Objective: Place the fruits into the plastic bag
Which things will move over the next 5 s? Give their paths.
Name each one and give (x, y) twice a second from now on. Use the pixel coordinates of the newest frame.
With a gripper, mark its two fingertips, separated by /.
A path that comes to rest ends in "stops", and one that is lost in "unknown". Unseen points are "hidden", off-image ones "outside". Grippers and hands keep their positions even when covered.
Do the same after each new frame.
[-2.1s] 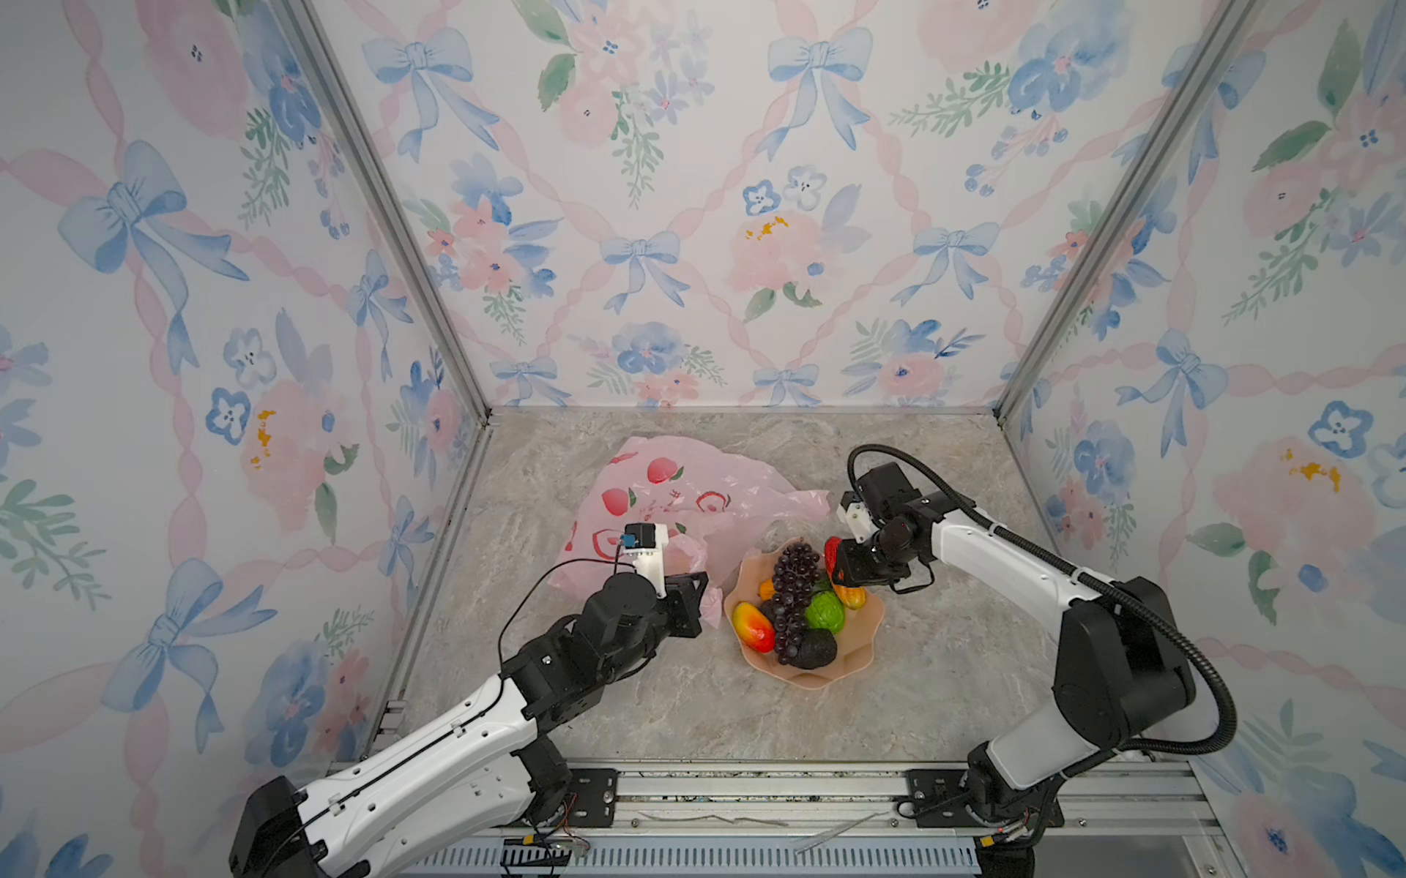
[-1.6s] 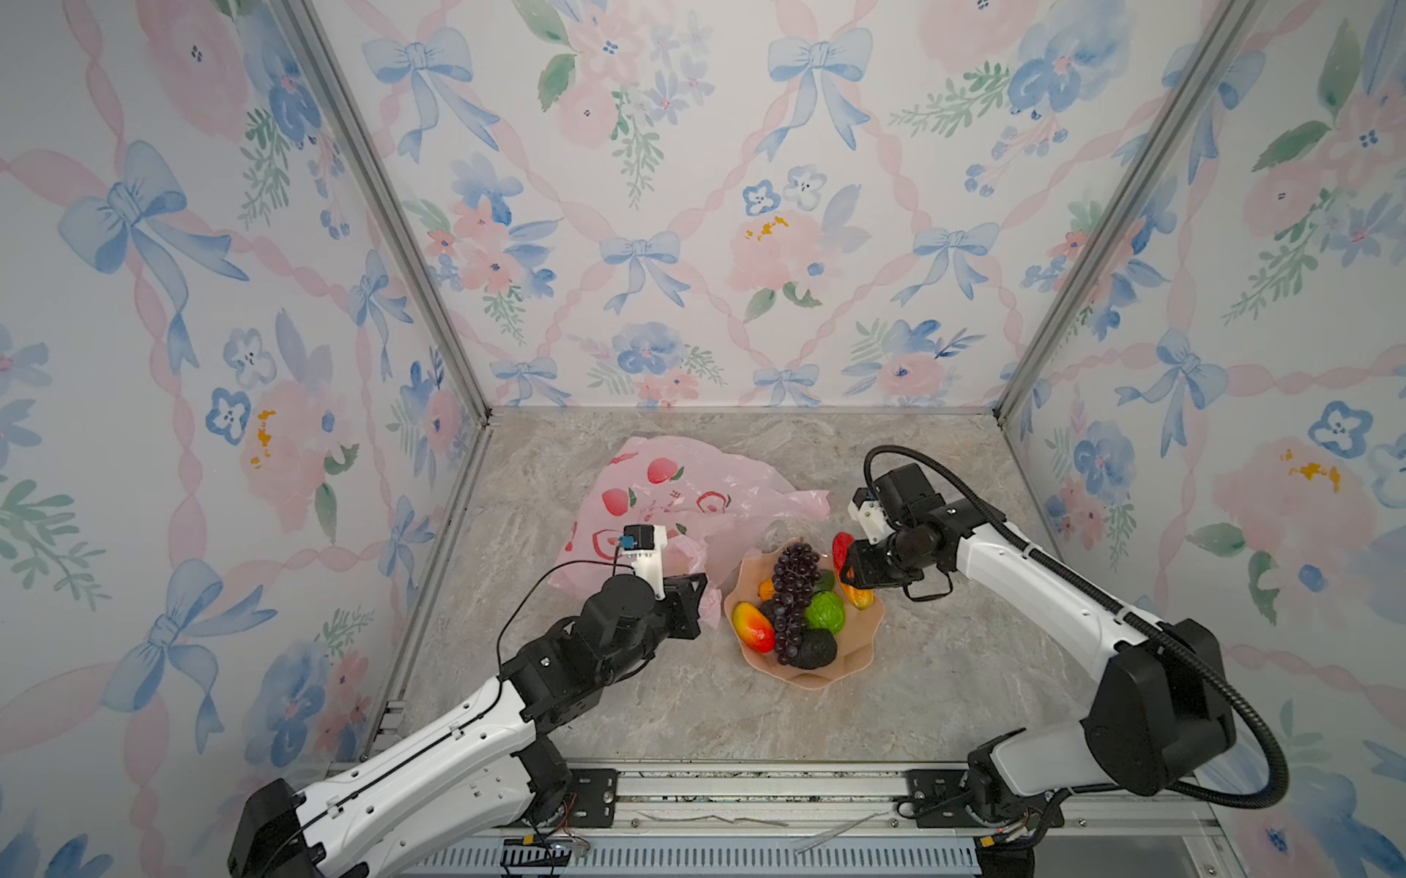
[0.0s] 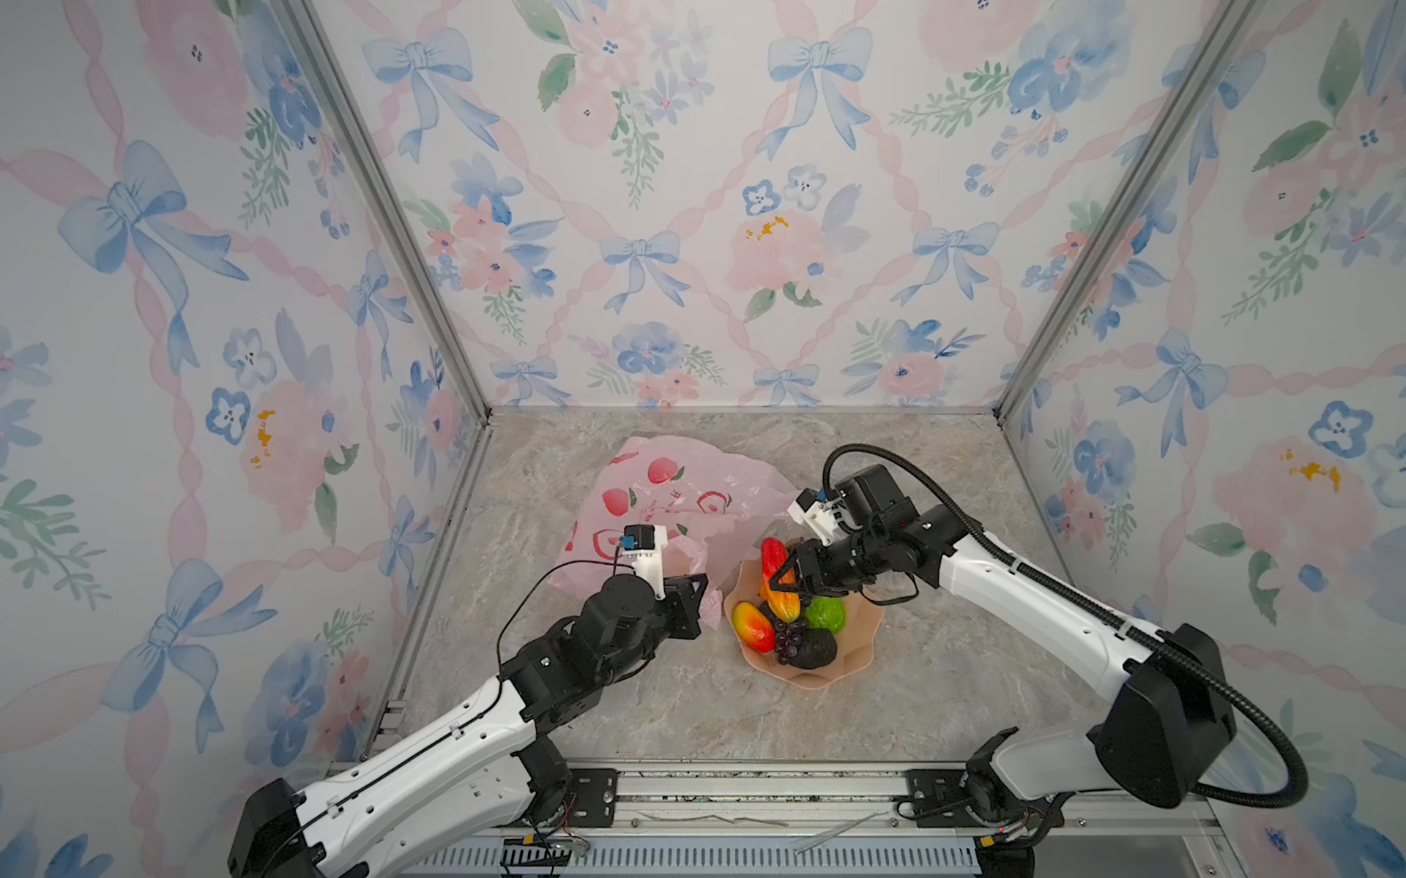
pink plastic bag: (674, 522) (672, 522) (672, 522) (666, 524) (659, 525) (653, 527) (645, 529) (644, 529) (646, 529) (653, 531) (666, 531)
long red-yellow fruit: (778, 579) (745, 577) (738, 584) hidden hidden hidden hidden hidden hidden (692, 571) (690, 571)
robot's right gripper: (771, 586)/(787, 588) (737, 586)/(753, 586) (730, 592)/(746, 592) (710, 565)/(726, 568) (695, 521)/(710, 528) (659, 528)/(672, 537) (636, 548)/(657, 560) (634, 548)/(658, 560) (648, 555)/(676, 561) (677, 559)/(710, 556) (728, 516)/(762, 517)

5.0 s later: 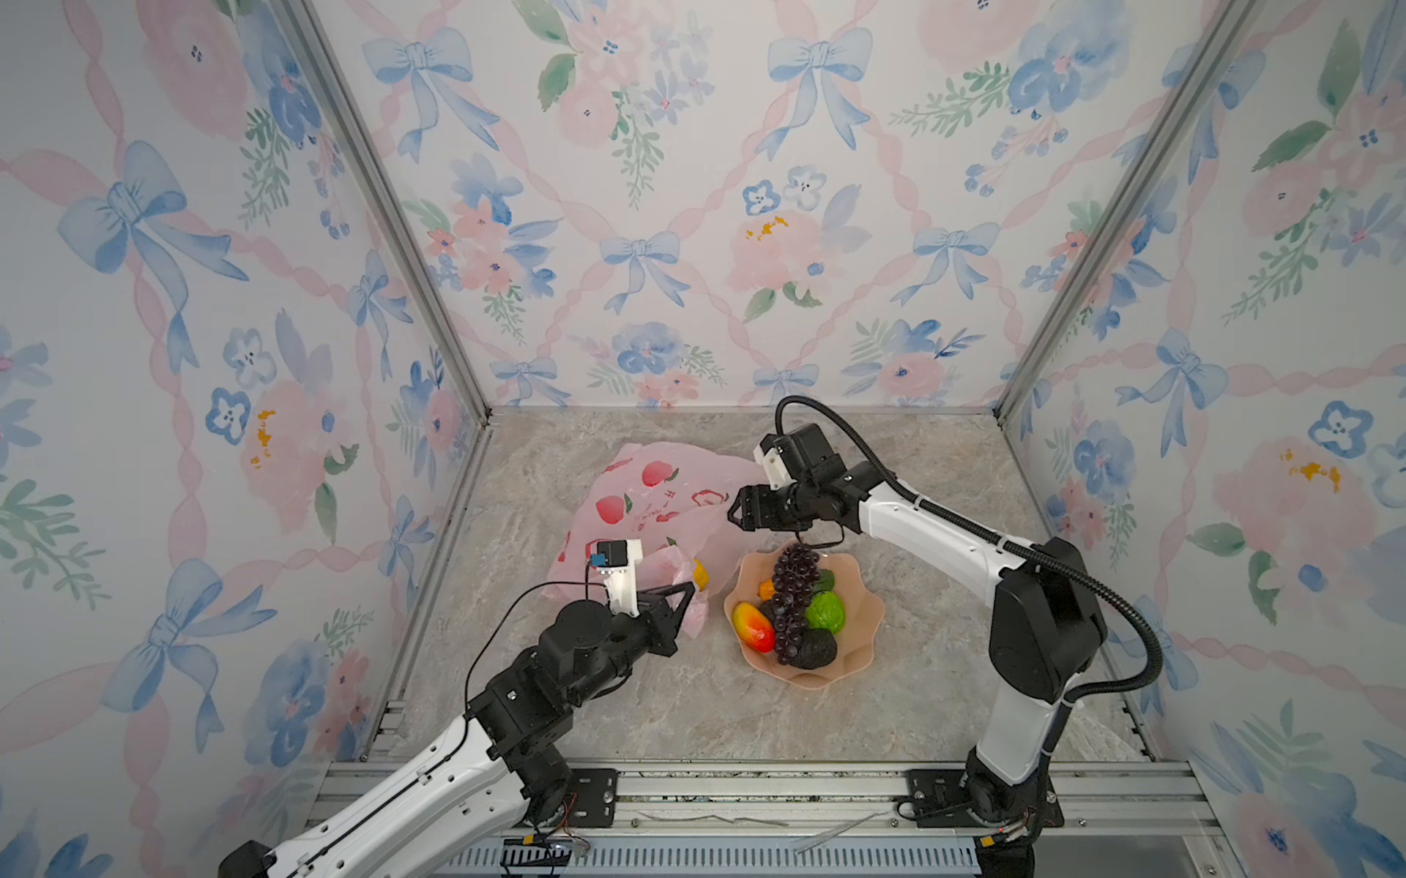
purple grape bunch: (793, 595) (793, 595) (793, 595) (793, 595) (793, 595) (792, 598) (791, 599) (791, 599) (795, 597) (802, 590) (817, 562)
robot's right gripper: (728, 516)/(762, 517) (751, 487)/(786, 488) (799, 530)/(846, 528) (792, 594)/(849, 587) (770, 596)/(825, 588) (769, 572)/(823, 572) (764, 566)/(815, 567) (775, 564)/(802, 564) (786, 555)/(805, 555) (799, 553)/(817, 552) (806, 534)/(824, 533)

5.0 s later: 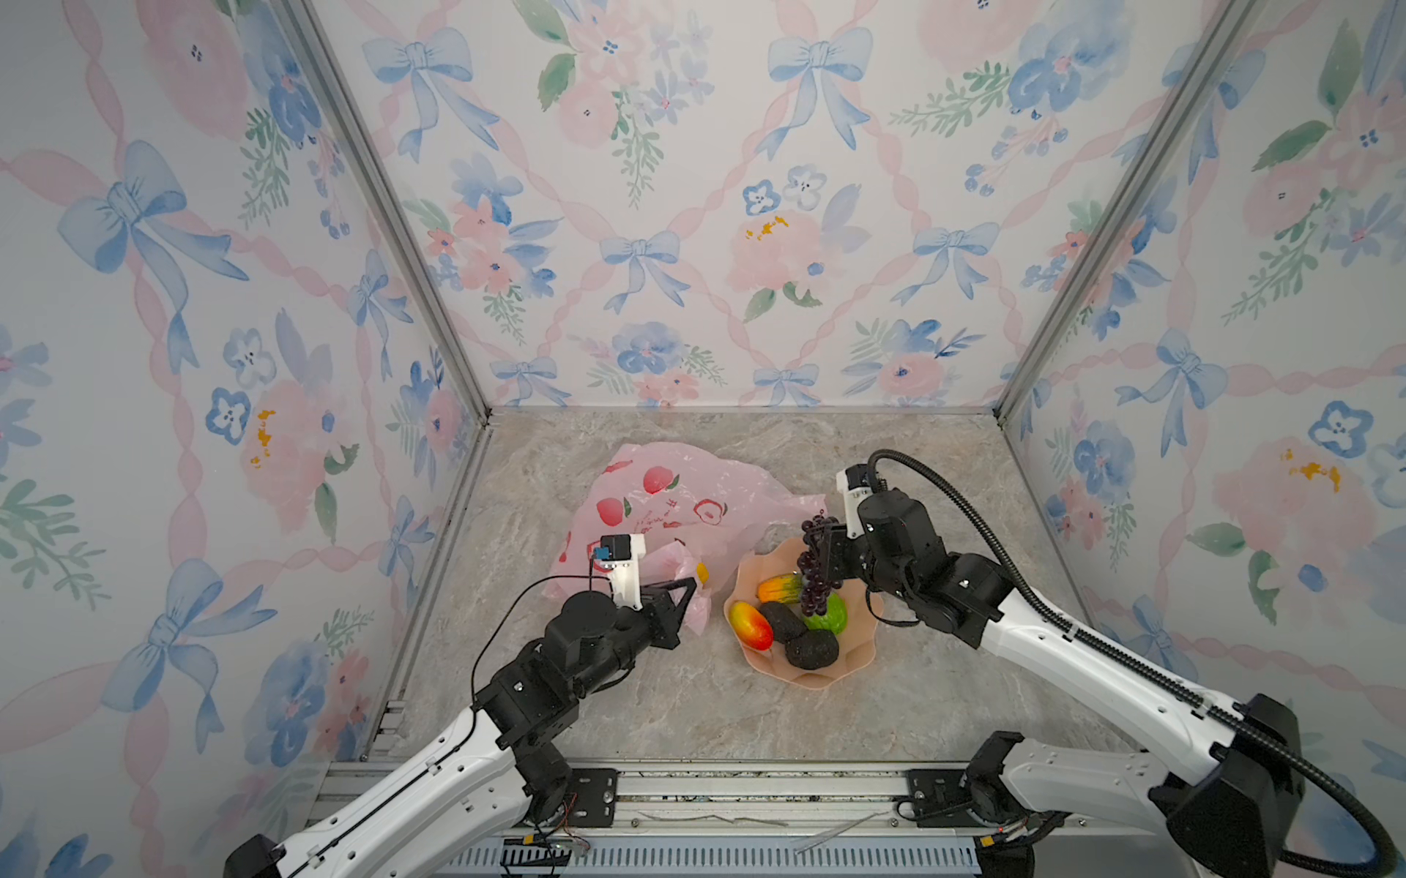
pink plastic bag: (674, 531) (671, 529) (663, 525) (659, 524) (656, 523) (654, 525) (650, 528) (646, 533) (639, 540) stops
purple grape bunch: (817, 562) (770, 558) (736, 529) (729, 519) (728, 516) (720, 493) (691, 464) (685, 503) (690, 549) (688, 564) (681, 538)
robot's left gripper: (692, 582)/(694, 582) (695, 577)/(696, 577) (697, 558)/(698, 558) (692, 545)/(693, 545) (679, 529)/(680, 529) (670, 497)/(671, 497) (663, 502)/(664, 502) (637, 505)/(638, 504) stops
robot's right gripper: (806, 534)/(824, 533) (752, 527)/(766, 524) (716, 504)/(728, 502) (690, 490)/(700, 490) (698, 497)/(707, 495) (706, 464)/(714, 461) (670, 414)/(678, 414) (670, 482)/(679, 481) (662, 540)/(671, 533) (646, 568)/(655, 560) (643, 538)/(656, 532)

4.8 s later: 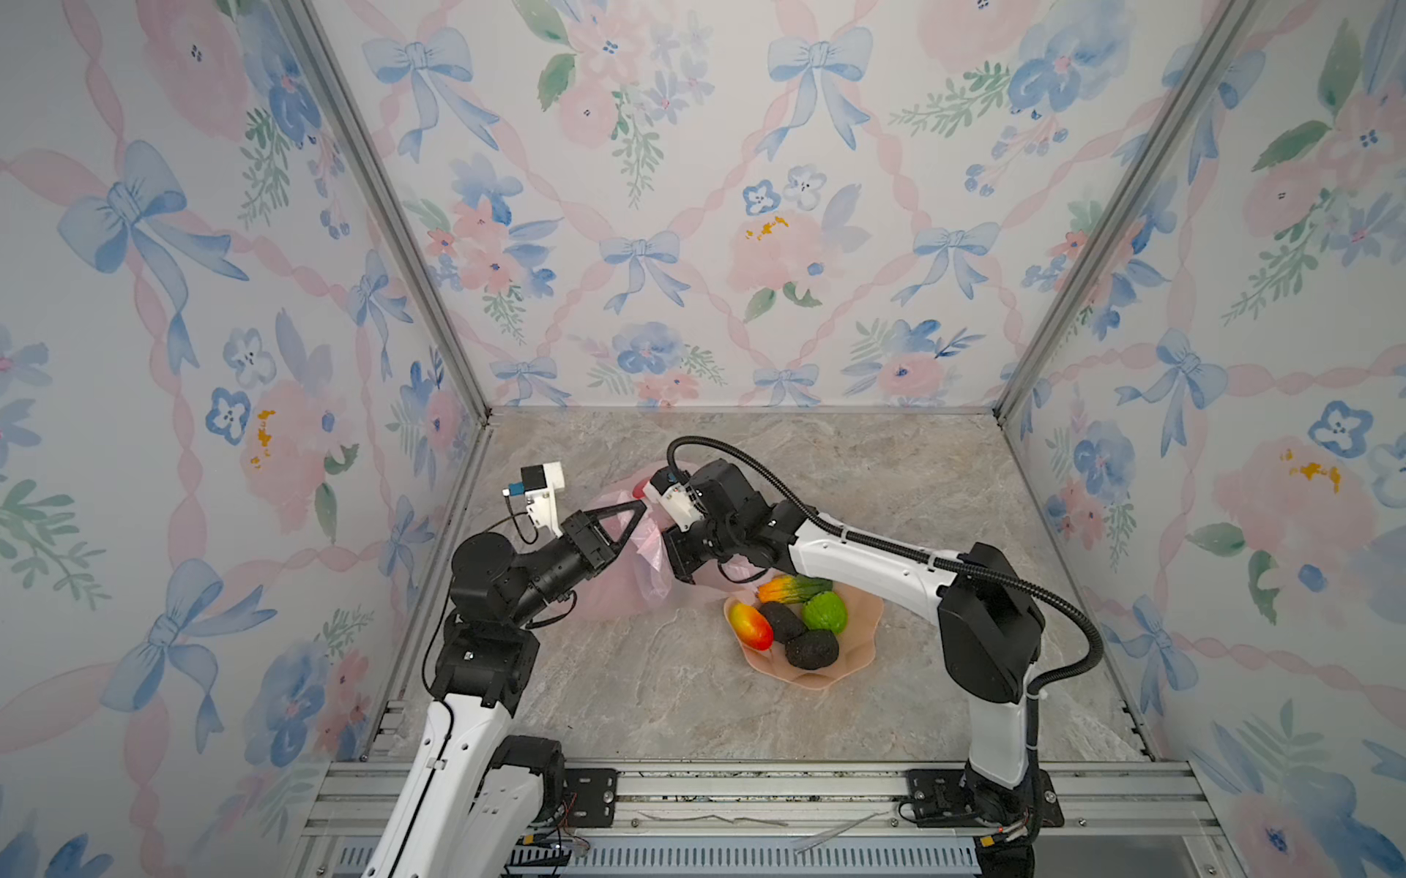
pink plastic bag: (630, 542) (641, 527) (643, 518) (644, 513) (647, 511) (657, 511) stops
purple grape bunch: (685, 553) (674, 516) (676, 521) (672, 522) (665, 526) (661, 536) stops
robot's left gripper: (642, 506)/(643, 505) (641, 513)/(642, 513) (634, 533)/(634, 532) stops
robot's right gripper: (643, 556)/(654, 549) (655, 484)/(669, 482) (651, 495)/(664, 494) (642, 518)/(669, 517) (633, 513)/(668, 509) (648, 493)/(685, 488) (657, 487)/(694, 482) (696, 465)/(718, 465) (784, 520)/(823, 513) (777, 616)/(821, 594) (736, 624)/(775, 602)

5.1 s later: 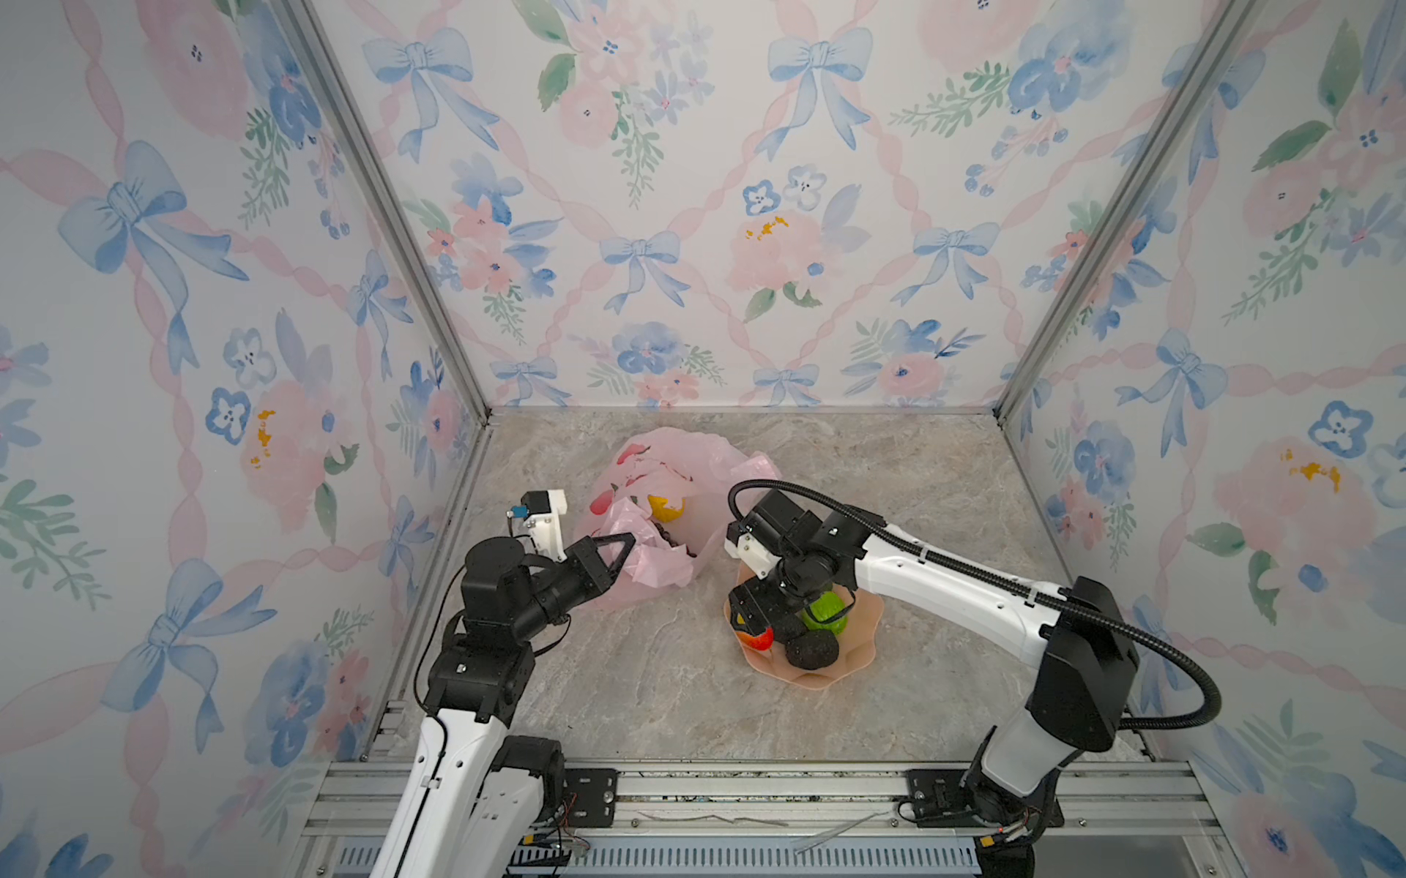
red-yellow mango: (749, 626) (751, 626) (753, 627) (756, 631) (762, 638) (764, 641) (764, 640) (765, 631) (775, 608) (785, 576) (733, 529)
robot's right gripper: (733, 626)/(770, 605) (733, 630)/(763, 613) (735, 632)/(764, 615) (734, 635)/(762, 618) (737, 634)/(763, 618) (752, 650)/(780, 630) (751, 650)/(779, 630) (757, 641)/(778, 627) (761, 619)/(782, 607) (781, 580)/(802, 575) (724, 528)/(742, 527)

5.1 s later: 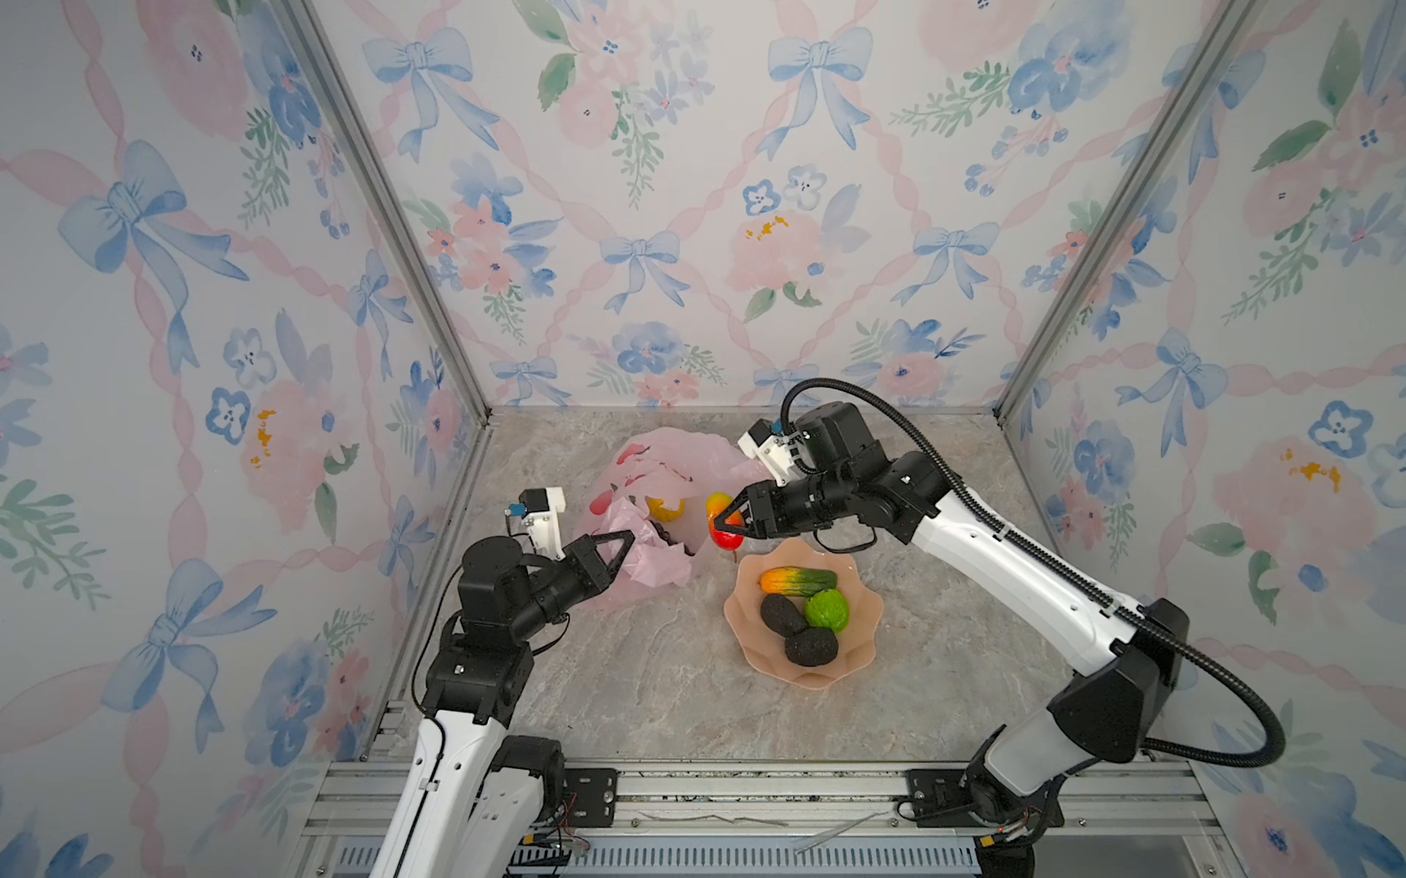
red-yellow mango: (725, 522) (694, 527) (675, 523) (661, 520) hidden hidden hidden hidden hidden hidden hidden
robot's right gripper: (716, 525)/(734, 524) (687, 530)/(704, 531) (672, 532)/(689, 534) (642, 526)/(661, 527) (638, 552)/(663, 553) (631, 550)/(666, 552) (628, 547)/(670, 548) (657, 513)/(704, 503) (758, 548)/(810, 530) (807, 624)/(861, 606) (802, 640)/(856, 625)

